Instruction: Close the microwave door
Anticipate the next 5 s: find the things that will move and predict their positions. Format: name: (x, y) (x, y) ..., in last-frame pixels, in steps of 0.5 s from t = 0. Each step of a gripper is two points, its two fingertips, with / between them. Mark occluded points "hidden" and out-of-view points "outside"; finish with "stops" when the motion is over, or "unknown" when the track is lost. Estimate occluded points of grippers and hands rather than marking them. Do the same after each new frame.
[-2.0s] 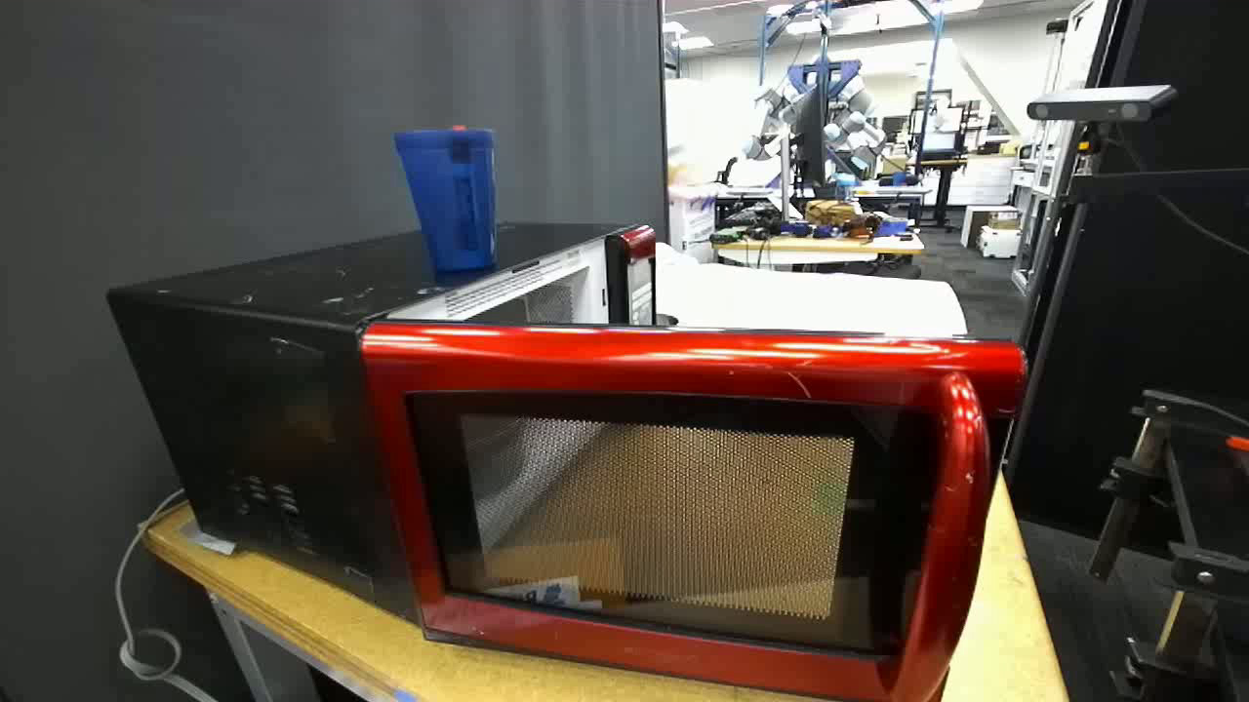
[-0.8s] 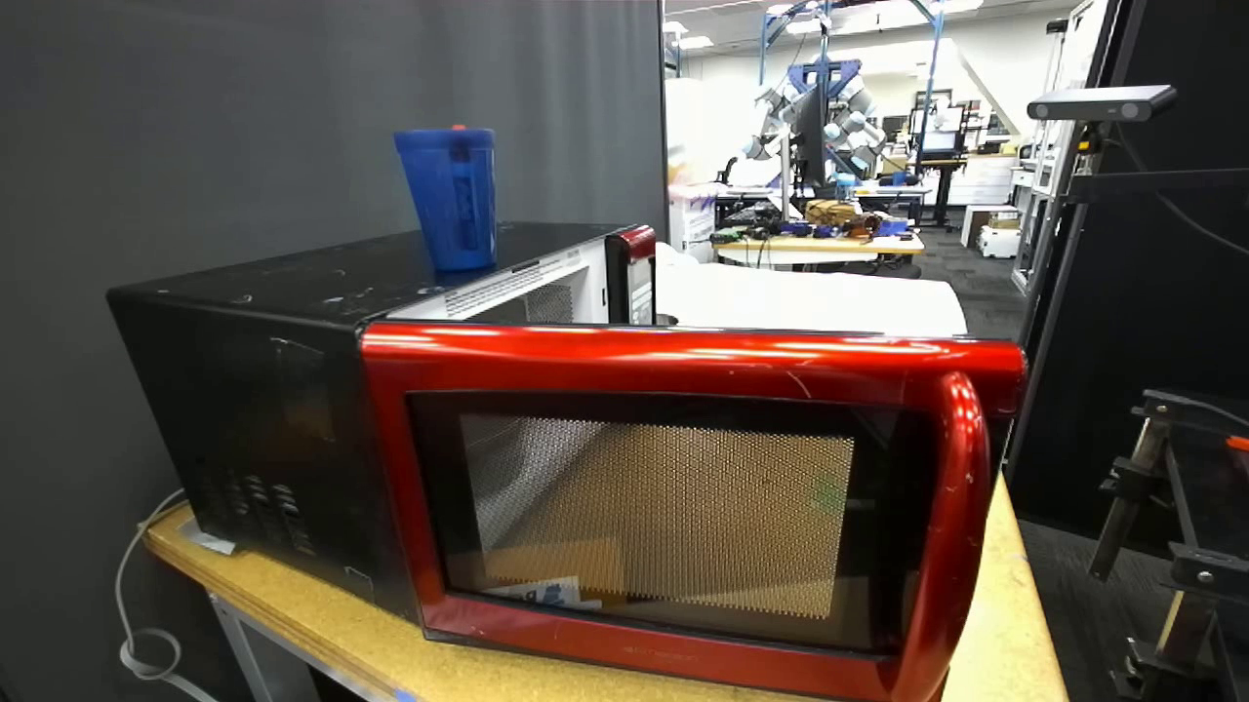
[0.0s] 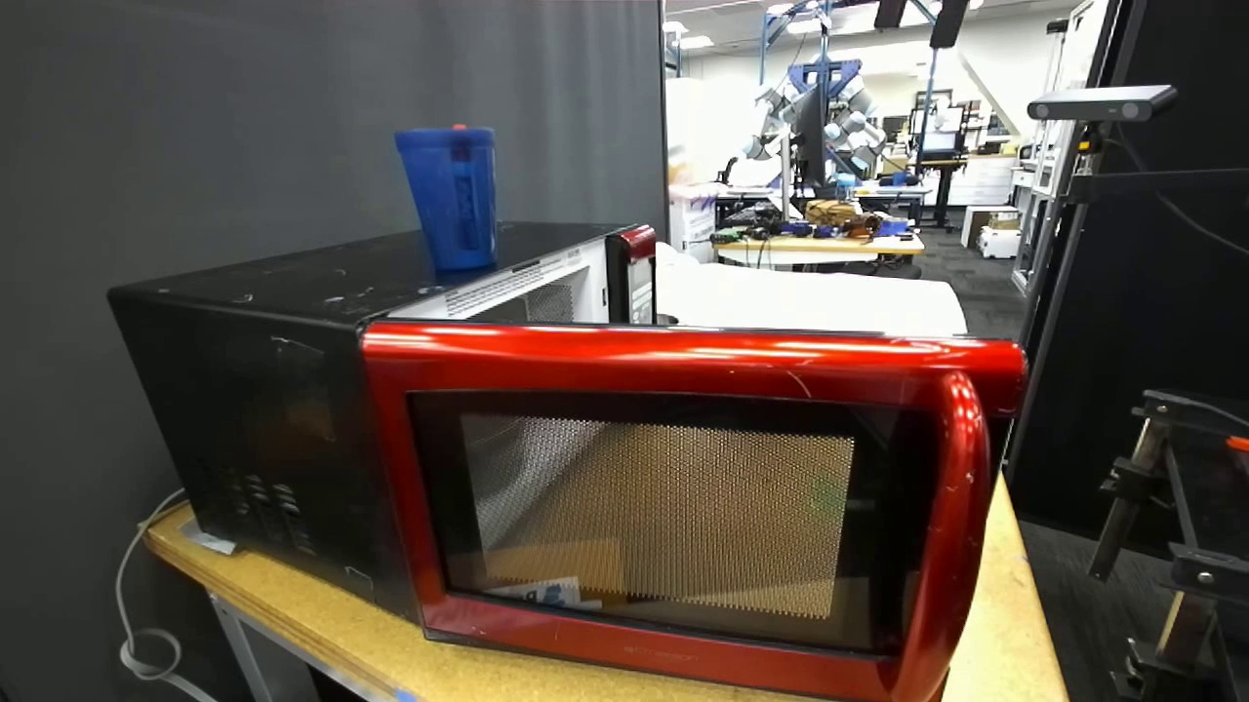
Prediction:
red microwave door: (687, 505) (687, 505) (687, 505) (687, 505) (687, 505) (687, 505) (686, 504) (686, 502) (672, 487) (618, 446) (579, 425)
gripper: (934, 49)/(886, 33) (909, 95)/(852, 74) (907, 99)/(843, 75) (945, 142)/(844, 128) (954, 213)/(826, 194) (1004, 243)/(847, 221) (1105, 318)/(922, 301) (1066, 401)/(900, 376) (987, 417)/(855, 402) (903, 289)/(801, 272) (872, 267)/(773, 246)

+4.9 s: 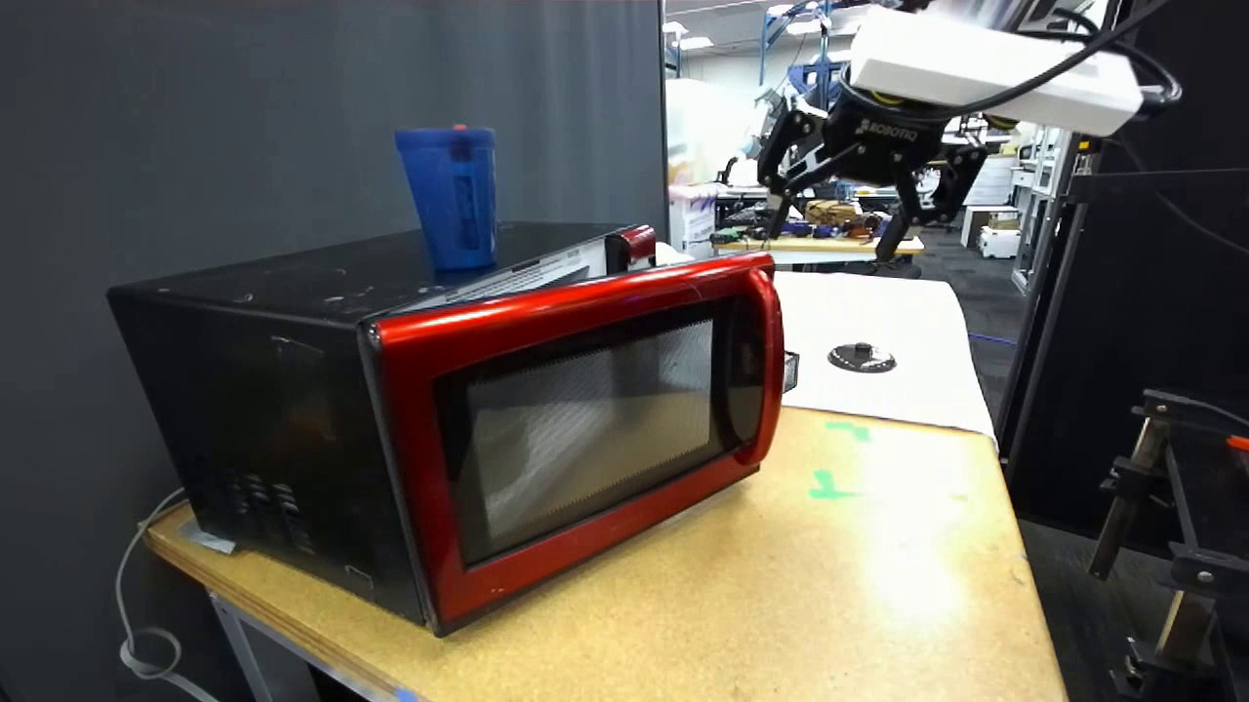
red microwave door: (580, 425) (577, 424) (574, 423) (572, 421) (572, 421) (572, 421) (572, 421) (566, 420) (538, 415) (519, 411) (519, 411)
gripper: (871, 253)/(774, 232) (847, 342)/(745, 305) (820, 347)/(735, 294) (778, 242)/(734, 194) (771, 263)/(751, 240) (773, 296)/(773, 296) (751, 324)/(750, 323) (679, 308)/(679, 308) (623, 287)/(623, 287) (605, 287)/(605, 287) (601, 288)/(600, 287)

